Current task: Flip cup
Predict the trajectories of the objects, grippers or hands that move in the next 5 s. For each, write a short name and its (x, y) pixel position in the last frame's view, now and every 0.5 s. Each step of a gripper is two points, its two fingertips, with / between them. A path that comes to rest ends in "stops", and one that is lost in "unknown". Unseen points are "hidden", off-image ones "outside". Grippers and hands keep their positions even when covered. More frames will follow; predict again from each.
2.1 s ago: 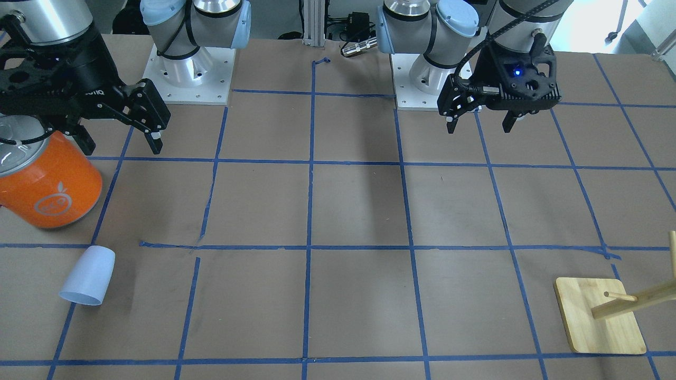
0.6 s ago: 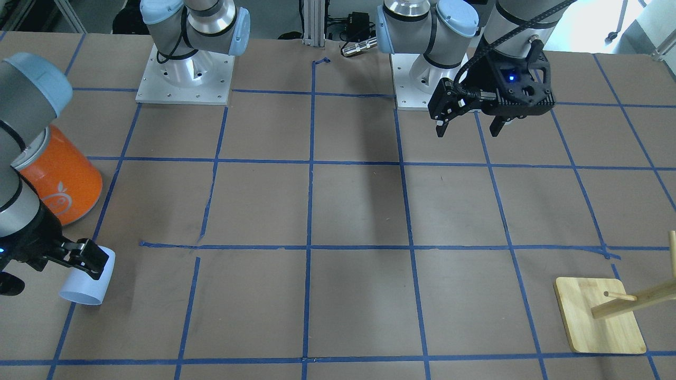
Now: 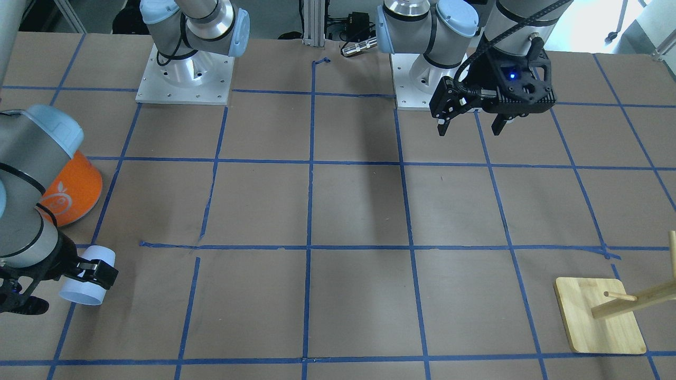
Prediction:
pale blue cup: (89, 275) (89, 275) (89, 275) (88, 275) (86, 274) (84, 274) (108, 278) (143, 285) (198, 287) (276, 282) (325, 259)
robot's left gripper: (491, 133)/(442, 134) (492, 133)/(442, 134) (491, 133)/(442, 134) (491, 134)/(442, 135) (493, 133)/(443, 134) (496, 133)/(446, 135) (513, 132)/(462, 137) (540, 133)/(490, 141) (550, 133)/(503, 142) stops
robot's right gripper: (107, 284)/(61, 276) (110, 279)/(66, 273) (110, 282)/(67, 275) (108, 288)/(66, 281) (110, 290)/(78, 285) (96, 287)/(83, 286) (95, 288)/(81, 288) (138, 290)/(124, 293) (203, 285)/(190, 291) (286, 278)/(275, 286) (342, 255)/(336, 265)

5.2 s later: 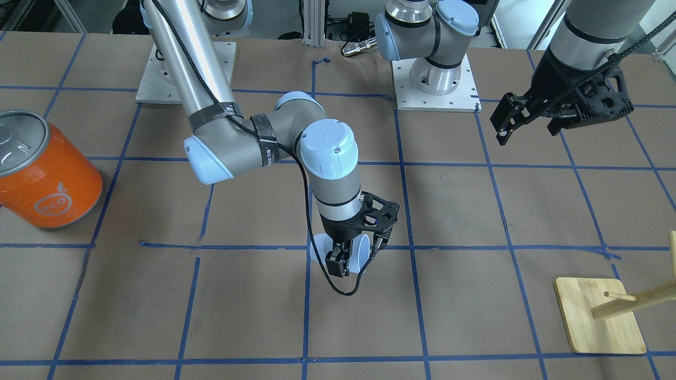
robot's left gripper: (548, 133)/(501, 142) (547, 133)/(500, 143) (546, 133)/(500, 143) (546, 133)/(499, 143) (545, 135)/(499, 144) (544, 135)/(498, 144) (544, 135)/(498, 144) (529, 144)/(484, 152) (472, 180)/(433, 182) (428, 226)/(393, 223) (393, 251)/(360, 247)
robot's right gripper: (353, 252)/(349, 263) (365, 250)/(365, 260) (350, 253)/(350, 263) (344, 251)/(343, 264) (341, 243)/(338, 266) (338, 230)/(334, 253) (305, 199)/(288, 233) (228, 168)/(181, 198) (169, 125)/(113, 134) (149, 108)/(96, 102) (162, 122)/(105, 113)

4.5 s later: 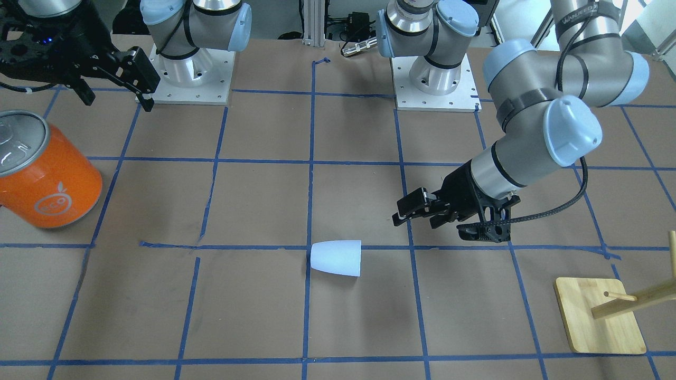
pale blue cup: (336, 260) (336, 260) (340, 262) (353, 270) (365, 277) (383, 284) (418, 289) (452, 294) (479, 298) stops
robot's left gripper: (430, 223)/(395, 221) (395, 249)/(362, 246) (372, 263)/(340, 257) (357, 261)/(328, 255) (342, 263)/(336, 262) (367, 283)/(364, 283) (425, 303)/(421, 303) (468, 302)/(464, 301) (464, 300)/(461, 299) (470, 299)/(456, 298) (490, 279)/(445, 276)
robot's right gripper: (150, 109)/(96, 103) (161, 121)/(104, 112) (192, 134)/(134, 132) (186, 147)/(126, 148) (177, 150)/(120, 152) (182, 151)/(125, 153) (185, 151)/(129, 154) (185, 150)/(129, 153) stops

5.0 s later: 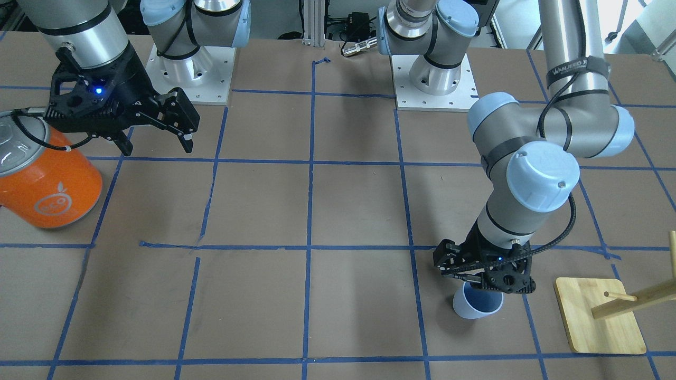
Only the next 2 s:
robot's left gripper: (491, 277)/(445, 273) (528, 206)/(474, 206) (526, 158)/(472, 161) (513, 170)/(461, 172) (511, 176)/(459, 177)
robot's right gripper: (188, 149)/(134, 152) (188, 149)/(134, 152) (188, 149)/(134, 152) (188, 149)/(134, 152) (168, 152)/(155, 153)

